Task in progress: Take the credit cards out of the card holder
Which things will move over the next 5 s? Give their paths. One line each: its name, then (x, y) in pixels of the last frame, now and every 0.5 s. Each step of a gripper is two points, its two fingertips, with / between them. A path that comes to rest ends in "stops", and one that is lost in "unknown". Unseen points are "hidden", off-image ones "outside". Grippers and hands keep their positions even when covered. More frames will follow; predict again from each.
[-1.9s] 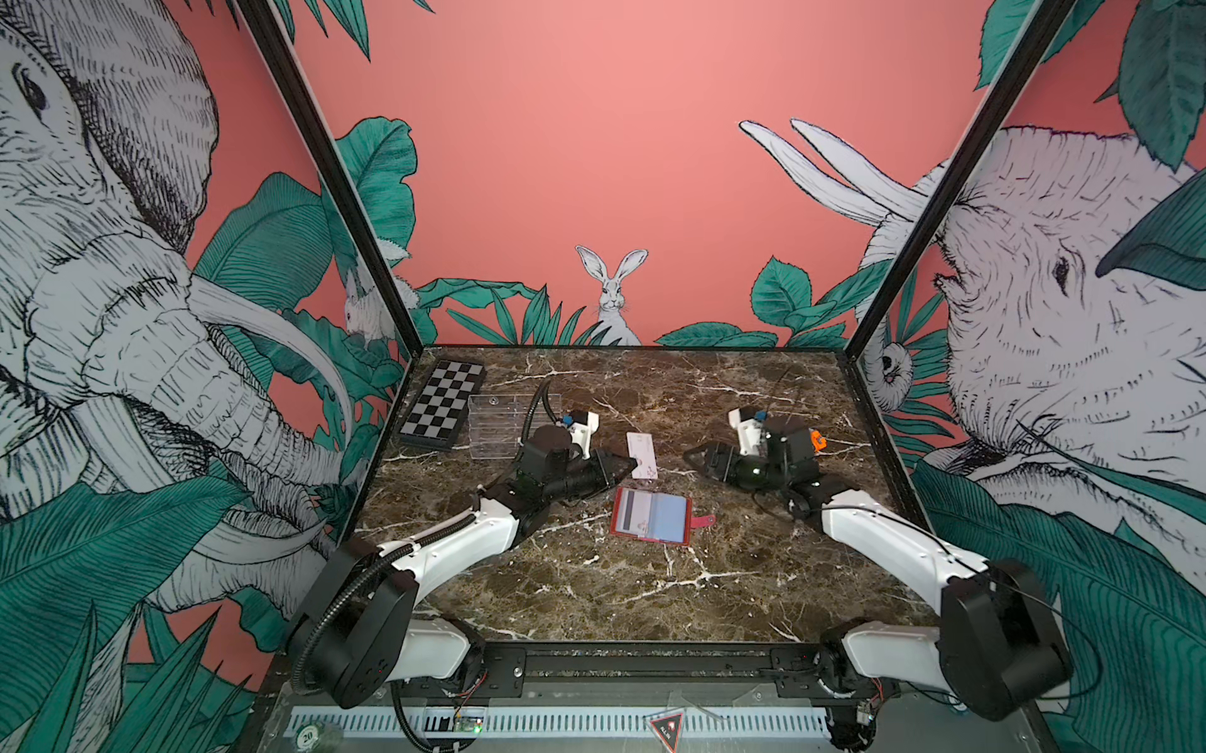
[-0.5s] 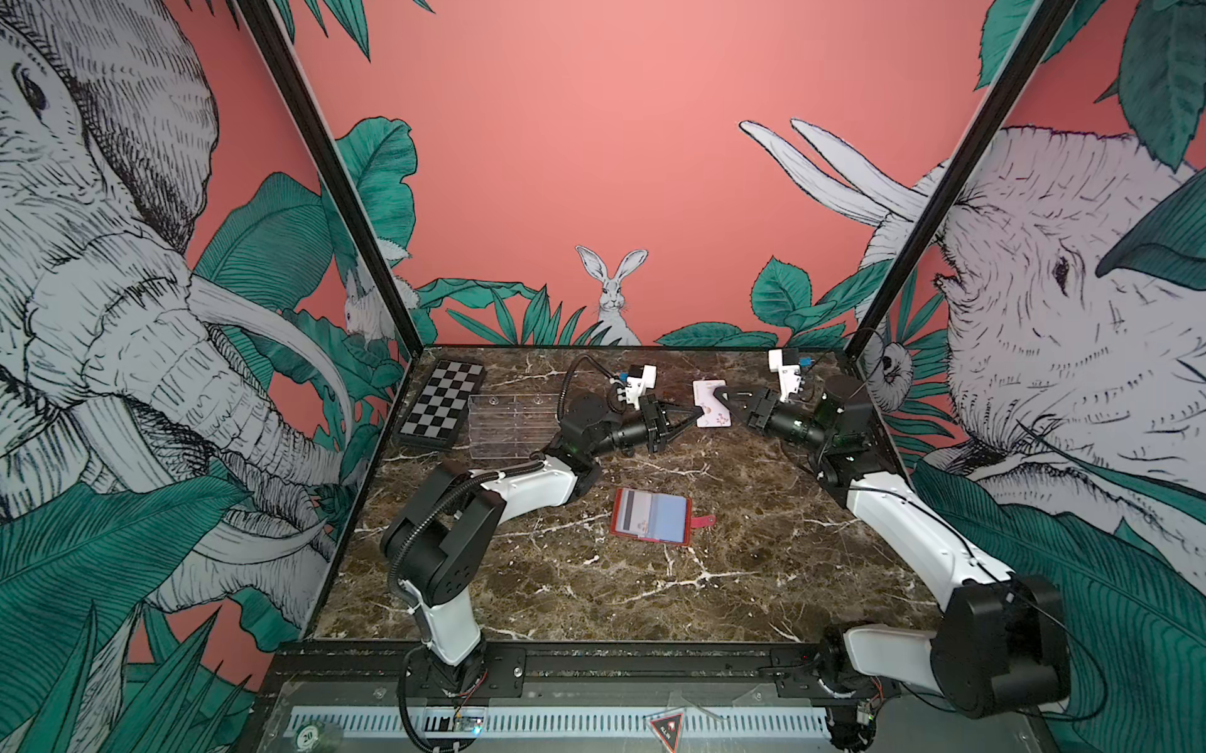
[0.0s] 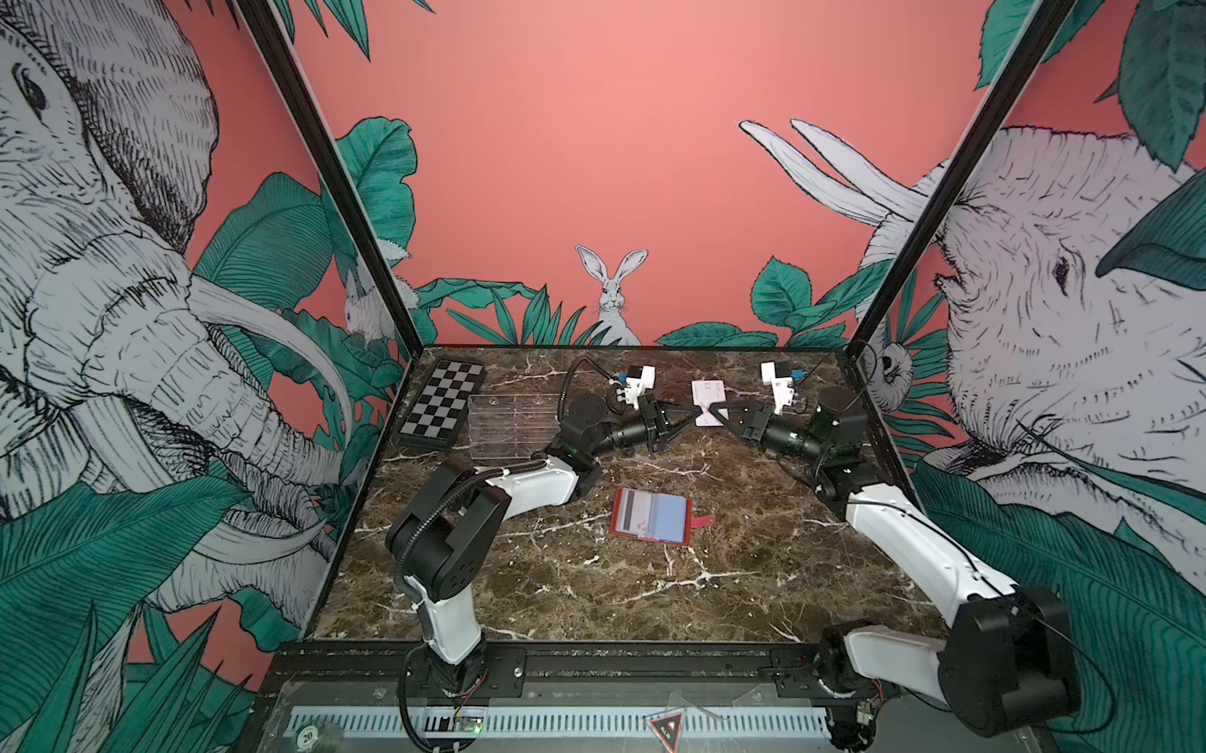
clear acrylic card organizer: (514, 425) (514, 425) (514, 425) (514, 425) (514, 425) (514, 425) (514, 425) (518, 424) (533, 425) (594, 425) (616, 435)
robot's left gripper: (701, 410)/(702, 410) (679, 418)/(687, 399) (579, 382)/(624, 382) (506, 399)/(540, 401) (492, 402)/(520, 402) (501, 400)/(524, 399) (506, 403)/(522, 403) (510, 402)/(522, 402) (528, 402)/(539, 401) (585, 400)/(596, 399) (610, 411)/(622, 410)

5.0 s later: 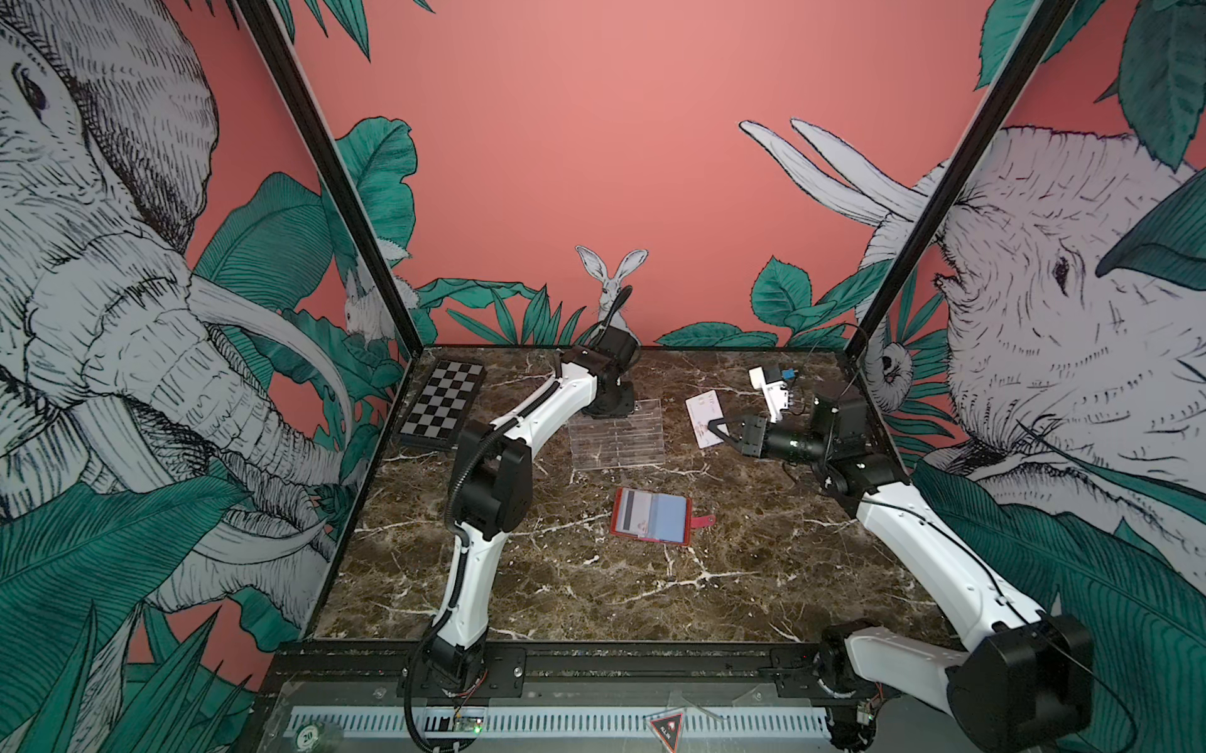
pale pink credit card: (707, 418) (707, 425) (707, 431) (707, 434) (716, 427) (721, 432) (716, 438) (697, 423) (677, 406) (670, 404) (663, 401)
robot's left gripper: (610, 411)/(622, 410) (618, 414)/(629, 413) (625, 415)/(637, 414) (630, 414)/(650, 411) (608, 369)/(652, 369) (545, 340)/(599, 354) (542, 385)/(592, 414) (561, 417)/(601, 458) (569, 422)/(607, 464) (578, 421)/(615, 460) (581, 424)/(617, 462)
robot's right gripper: (709, 426)/(709, 426) (708, 434)/(709, 434) (708, 437)/(709, 437) (709, 440)/(710, 440) (719, 433)/(720, 432) (728, 439)/(729, 438) (726, 449)/(727, 447) (705, 426)/(705, 424) (685, 409)/(685, 407) (675, 406)/(675, 404) (670, 403)/(669, 401)

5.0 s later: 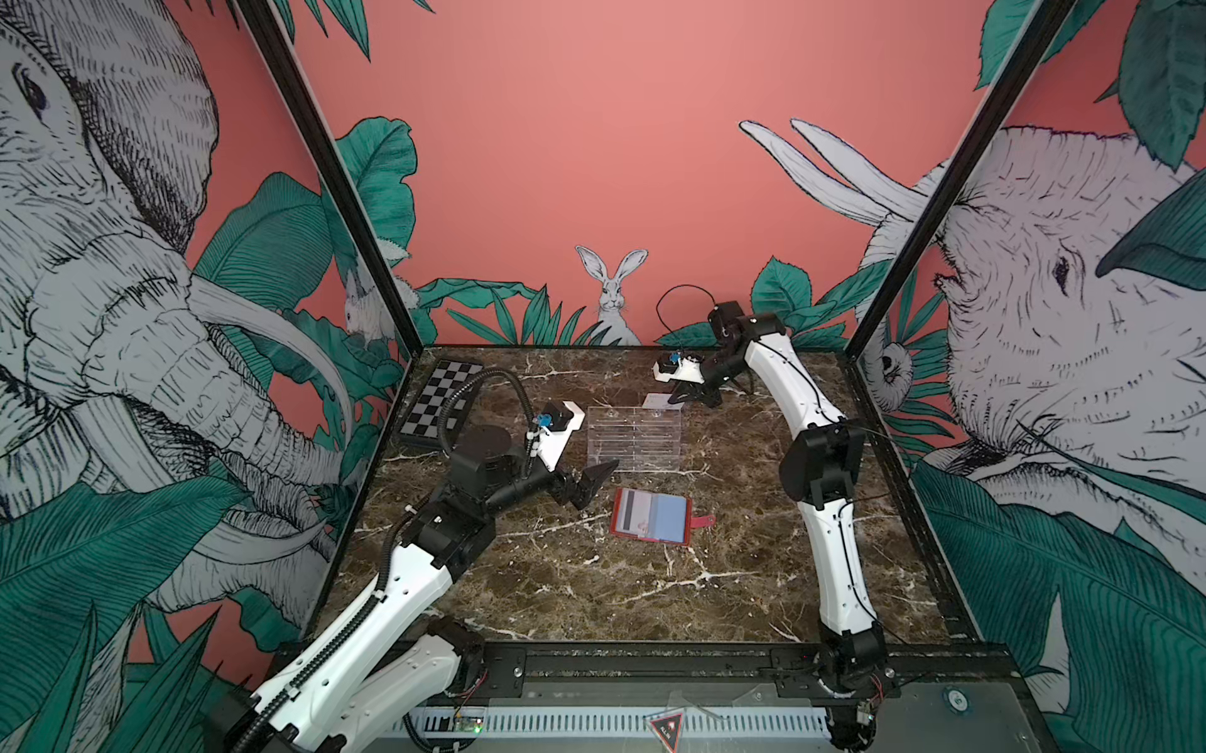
robot's left gripper: (581, 424)/(617, 462) (582, 426)/(617, 464) (581, 427)/(616, 466) (580, 430)/(615, 469) (579, 433)/(614, 471) (576, 431)/(612, 469) (575, 432)/(612, 467) (575, 456)/(615, 468) (596, 492)/(629, 485) (605, 518)/(632, 503) (610, 522)/(633, 507)
robot's right gripper: (670, 403)/(669, 401) (668, 404)/(668, 401) (666, 408)/(665, 406) (665, 409)/(664, 407) (661, 411)/(661, 409) (658, 408)/(657, 394) (661, 385)/(664, 365) (714, 343)/(752, 309) (760, 361)/(805, 349) (717, 433)/(729, 436) (677, 482)/(683, 484)

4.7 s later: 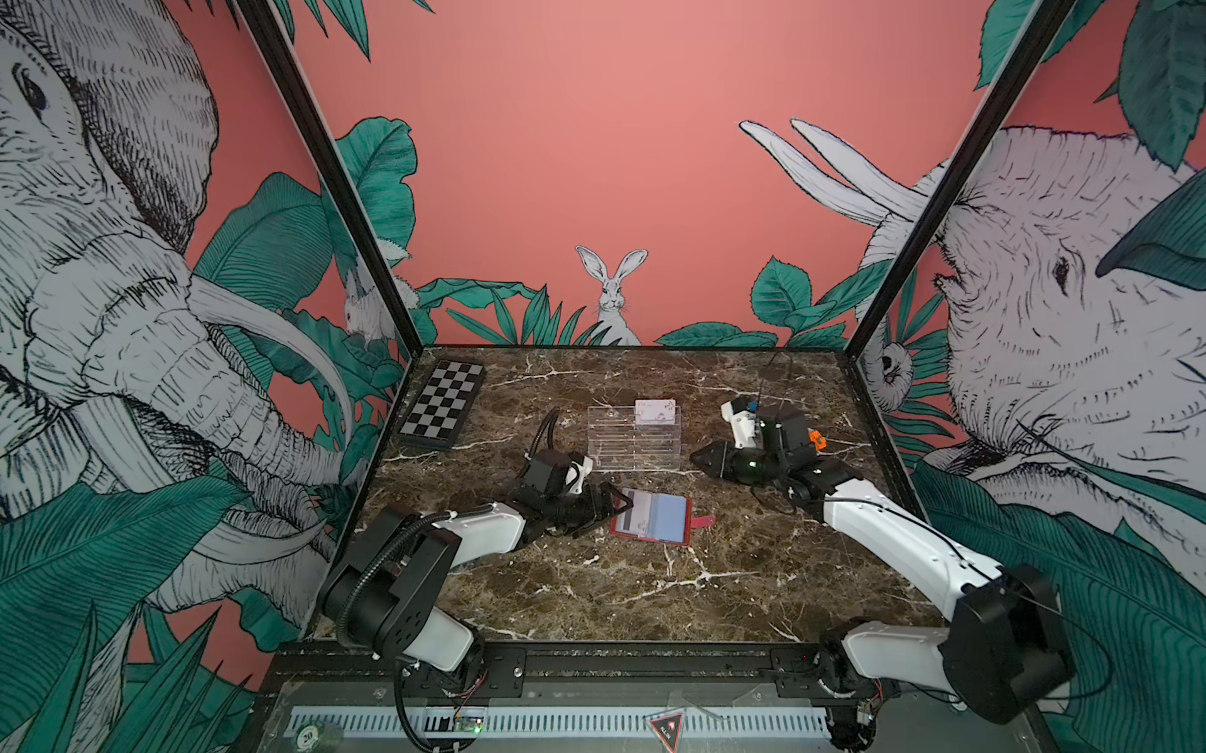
robot's left gripper: (607, 520)/(632, 505) (612, 522)/(634, 508) (619, 521)/(635, 510) (628, 514)/(633, 510) stops
robot's right gripper: (690, 458)/(699, 460) (678, 490)/(684, 491) (681, 507)/(686, 508) (676, 503)/(681, 505) (676, 503)/(680, 504) (664, 495)/(692, 501) (649, 503)/(690, 510) (640, 498)/(680, 506) stops

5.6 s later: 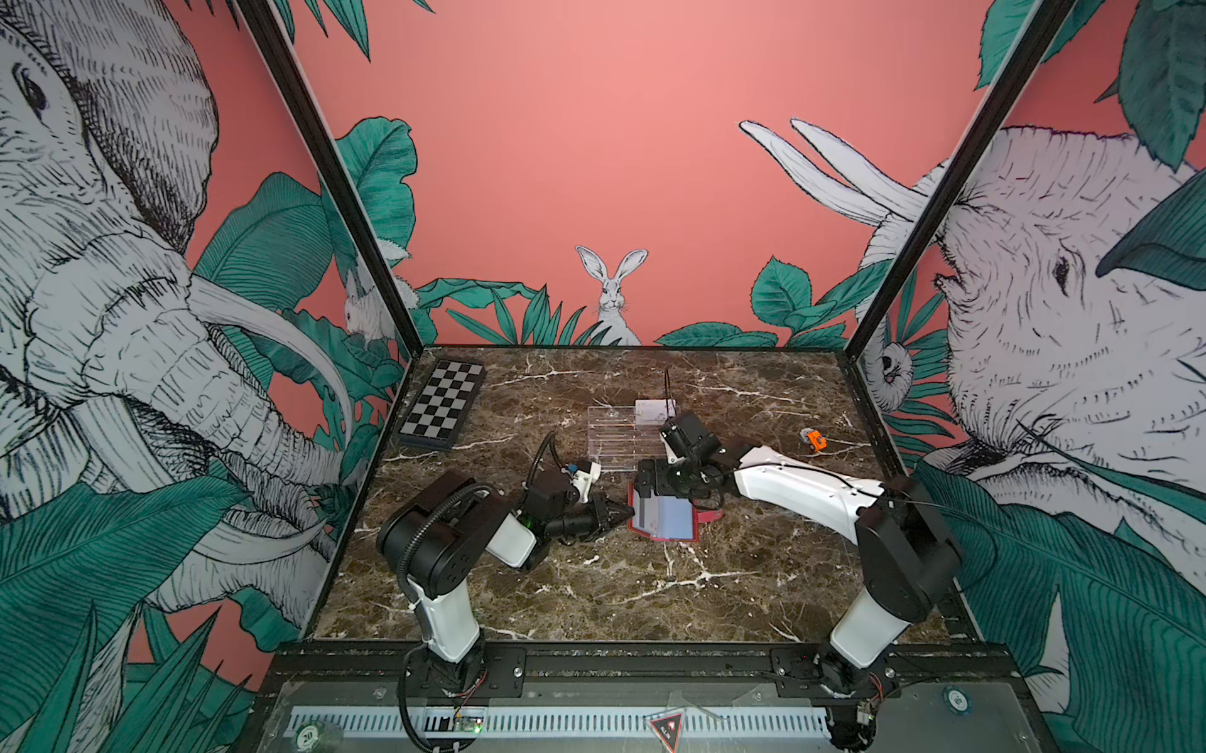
robot's right gripper: (635, 485)/(678, 486) (635, 495)/(677, 495) (635, 499)/(676, 499) (635, 501)/(674, 500) (641, 505)/(681, 504) (637, 504)/(675, 504) (633, 503)/(671, 504) (632, 503)/(670, 503) (640, 506)/(676, 504) (645, 507)/(682, 505) (630, 498)/(666, 497)

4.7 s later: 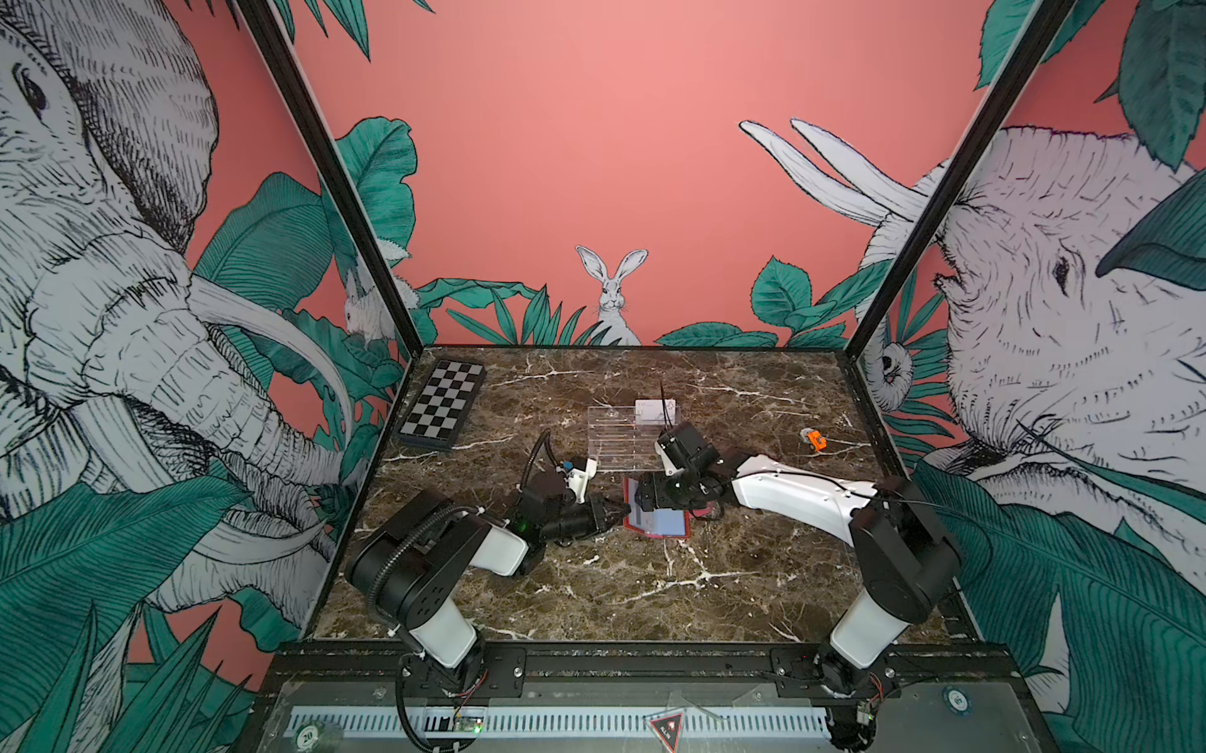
robot's left gripper: (630, 510)/(630, 510) (630, 511)/(630, 511) (629, 512)/(629, 512) (628, 512)/(628, 512) (626, 513)/(627, 513) (603, 517)/(624, 513) (589, 479)/(622, 476) (610, 485)/(636, 477) (628, 505)/(648, 495) (636, 515)/(652, 504) (637, 519)/(651, 509)
robot's right gripper: (636, 499)/(672, 498) (630, 501)/(665, 500) (631, 501)/(667, 498) (638, 503)/(673, 496) (655, 503)/(692, 496) (692, 484)/(736, 486) (726, 468)/(762, 476) (722, 472)/(723, 473) (676, 493)/(678, 494) (668, 503)/(670, 504) (666, 509)/(668, 510)

